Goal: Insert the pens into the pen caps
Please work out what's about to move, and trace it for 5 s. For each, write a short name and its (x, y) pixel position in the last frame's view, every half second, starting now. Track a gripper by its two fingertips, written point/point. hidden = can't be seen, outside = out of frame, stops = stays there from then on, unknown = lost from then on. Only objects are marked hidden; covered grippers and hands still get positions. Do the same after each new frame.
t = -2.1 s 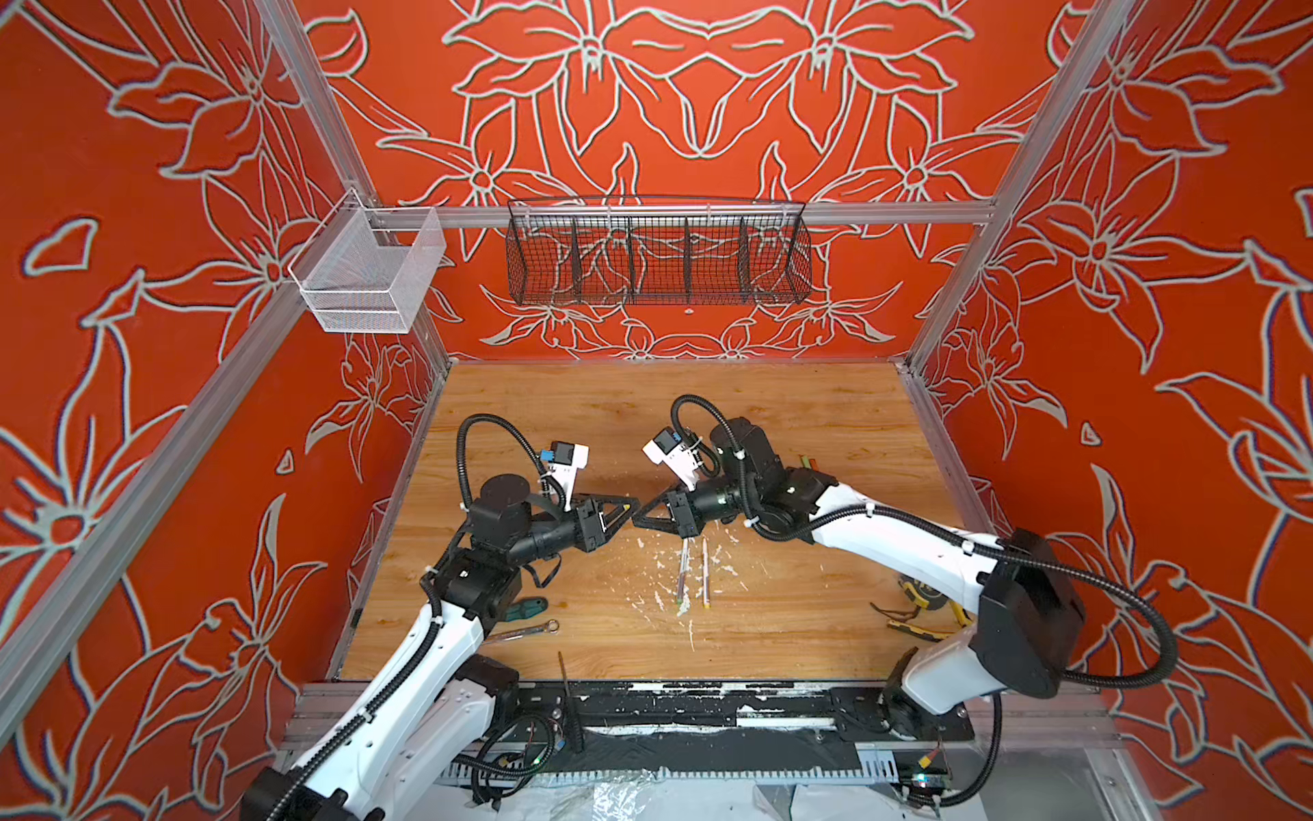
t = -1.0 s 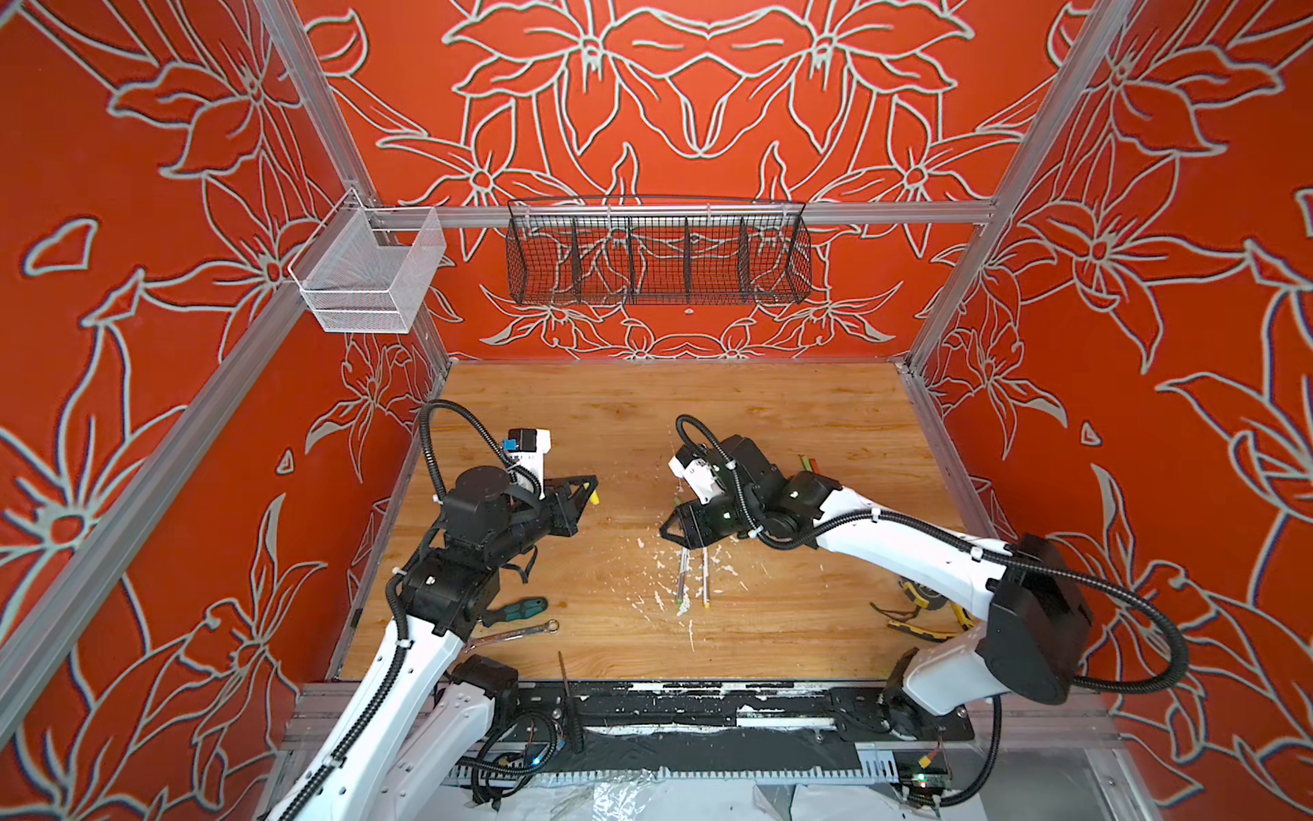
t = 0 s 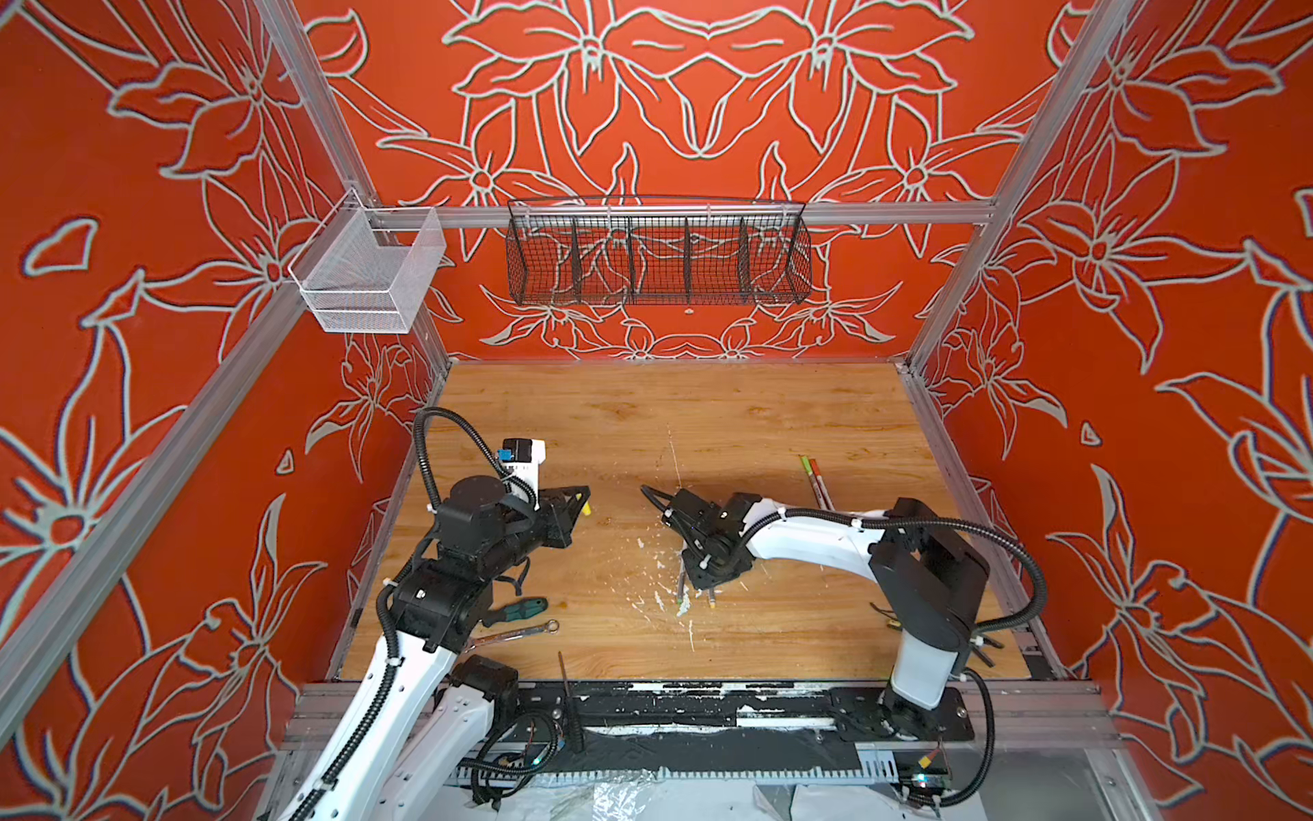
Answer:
yellow pen cap: (587, 507) (601, 511) (622, 513) (627, 510) stops
white pen with yellow tip: (706, 571) (703, 561) (687, 550) (662, 564) (656, 564) (655, 560) (654, 558) stops
left gripper: (589, 491)/(587, 499) (604, 495)/(602, 503) (626, 497)/(624, 505) (629, 493)/(627, 501) stops
right gripper: (702, 587)/(712, 585) (700, 579)/(710, 578) (689, 558)/(693, 566) (662, 567)/(664, 575) (656, 566)/(659, 574) (656, 562)/(659, 571) (656, 560)/(658, 569) (654, 560)/(656, 568) (653, 559)/(655, 567) (652, 555)/(654, 563) (651, 548)/(652, 556)

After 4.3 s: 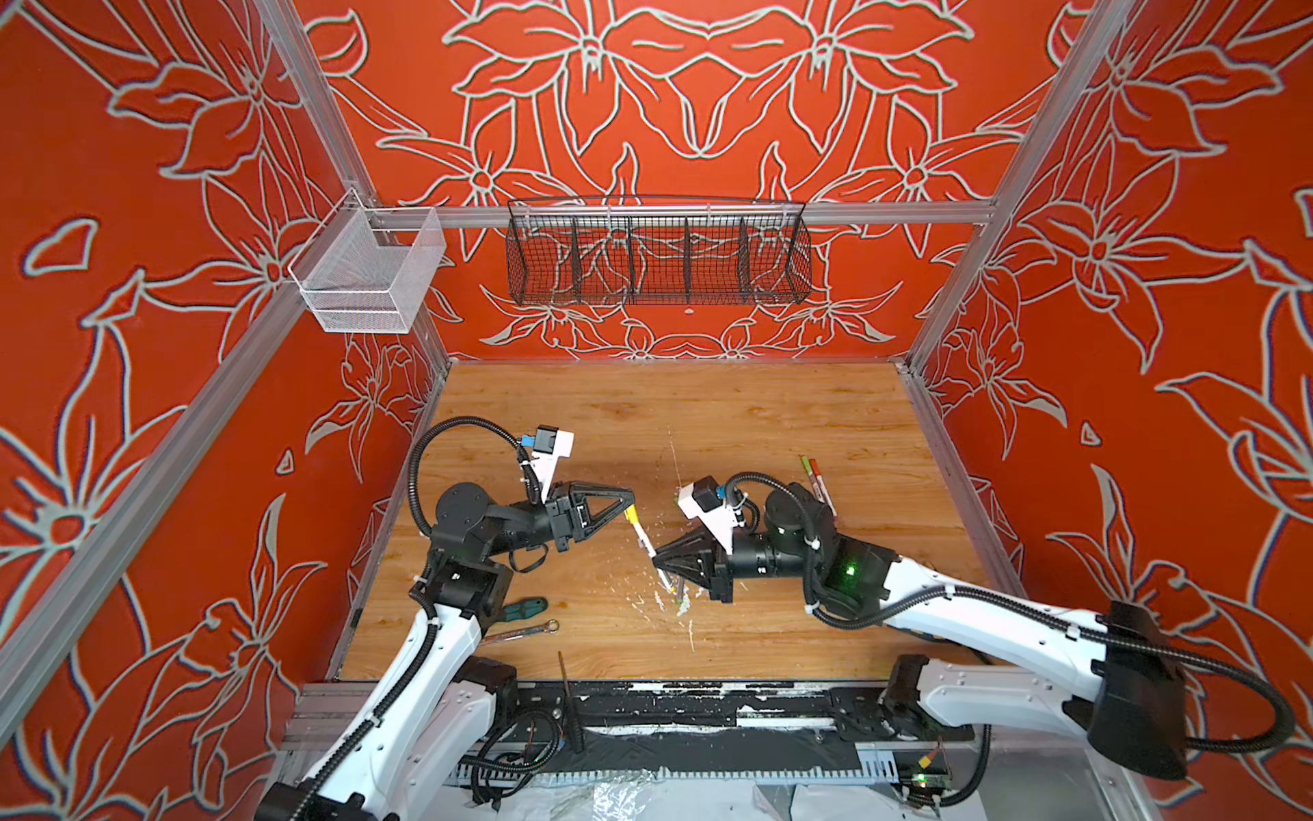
yellow pen cap: (630, 513) (633, 511) (637, 509) (640, 507) (631, 480) (622, 484) (617, 495) stops
white pen with yellow tip: (652, 554) (652, 550) (652, 546) (652, 542) (642, 522) (637, 526) (635, 539) stops
right gripper: (652, 558)/(654, 566) (651, 551)/(652, 559) (650, 543)/(650, 551) (648, 536)/(648, 544) (640, 521)/(642, 530) (636, 523)/(636, 532) (633, 535)/(630, 546) (622, 536)/(620, 547) (620, 538)/(618, 547) stops

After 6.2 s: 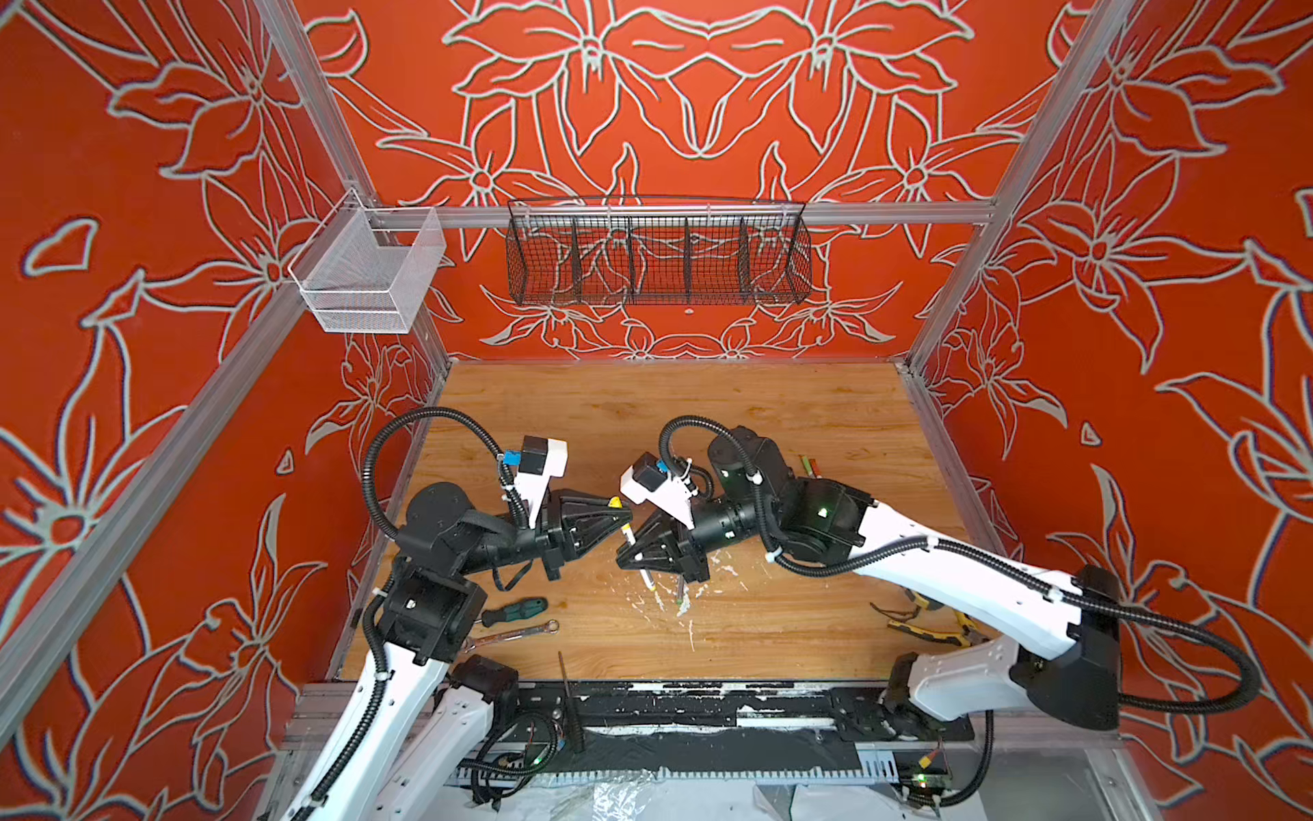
yellow pen cap: (618, 507) (607, 488) (611, 488) (656, 480) (749, 464) hidden hidden hidden hidden (798, 466) (798, 466)
white pen with yellow tip: (636, 552) (626, 532) (624, 532) (663, 525) (761, 507) (802, 491) stops
left gripper: (628, 505)/(630, 515) (622, 491)/(624, 499) (630, 491)/(632, 499) (632, 478)/(650, 523) (616, 495)/(638, 548) (607, 509)/(632, 560) (607, 513)/(632, 562) (600, 511)/(632, 554) (593, 509)/(627, 549) stops
right gripper: (620, 556)/(618, 564) (609, 534)/(607, 542) (605, 532)/(603, 540) (646, 515)/(644, 525) (753, 513)/(763, 511) (792, 488)/(804, 486) (796, 491)/(817, 486) (748, 497)/(765, 504) (705, 541)/(721, 546) (679, 573)/(694, 574) (679, 573)/(691, 571)

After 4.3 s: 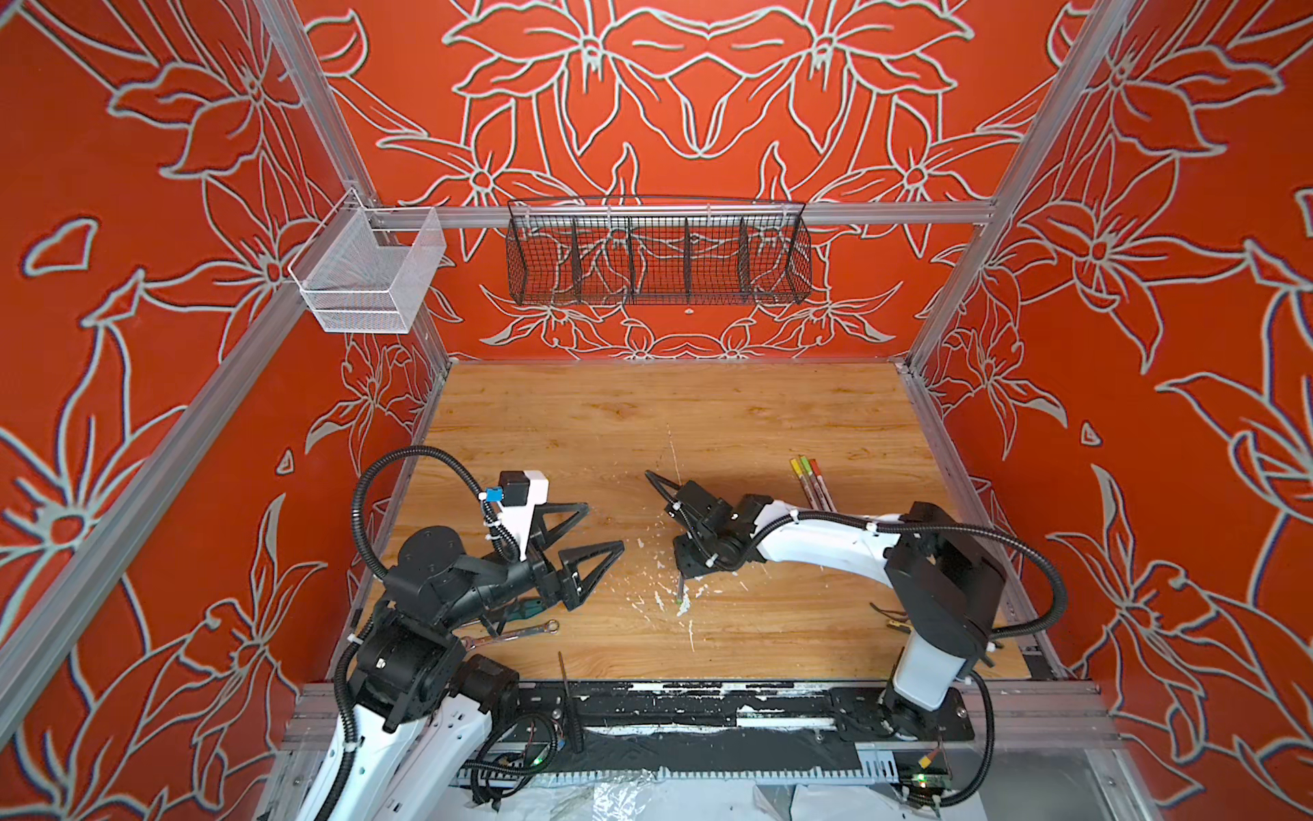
white pen with green tip: (683, 571) (686, 568) (682, 556) (672, 537) (663, 519) (652, 534) (642, 548) (642, 549) (670, 534) (715, 528) (749, 534)
left gripper: (589, 507)/(624, 546) (587, 510)/(622, 547) (595, 511)/(627, 544) (608, 511)/(635, 538) (622, 511)/(644, 532) (626, 509)/(639, 523) (630, 507)/(634, 515) (634, 505)/(635, 514) (641, 492)/(647, 501) (657, 472)/(668, 486) (672, 468)/(687, 480)
right gripper: (679, 573)/(695, 575) (679, 573)/(693, 572) (674, 558)/(684, 559) (666, 535)/(671, 539) (659, 511)/(659, 519) (646, 522)/(645, 531) (634, 534)/(632, 542) (627, 545)/(626, 556) (660, 544)/(661, 552) (710, 545)/(712, 553) (745, 553)/(749, 561)

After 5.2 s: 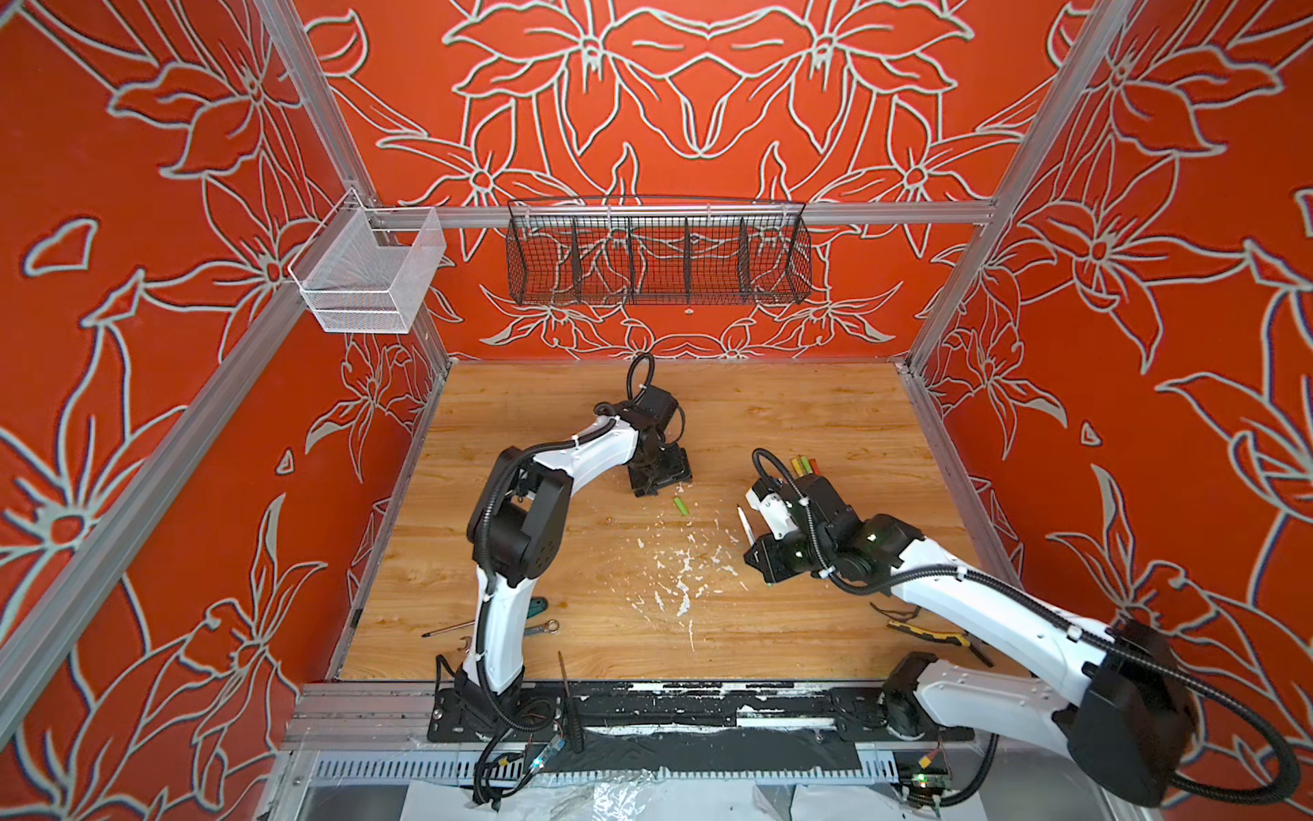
white pen with green tip: (749, 536) (759, 539) (762, 547) (755, 562) (731, 569) (694, 570) (670, 563) (654, 550) (648, 544) stops
green pen cap: (681, 507) (681, 507) (681, 508) (678, 512) (669, 515) (656, 518) (646, 515) (640, 509) (634, 505) stops
left gripper: (667, 493)/(687, 482) (671, 503)/(690, 496) (674, 507)/(687, 504) (672, 510)/(684, 507) (665, 510)/(673, 511) (656, 508)/(657, 514) (649, 503)/(646, 511) (642, 497)/(640, 505) (636, 493)/(634, 501) stops
right gripper: (747, 554)/(749, 562) (753, 556)/(755, 564) (756, 565)/(758, 573) (749, 578)/(751, 586) (725, 585)/(727, 593) (689, 588)/(691, 596) (664, 581)/(666, 590) (646, 569)/(648, 577) (638, 562)/(640, 571) stops

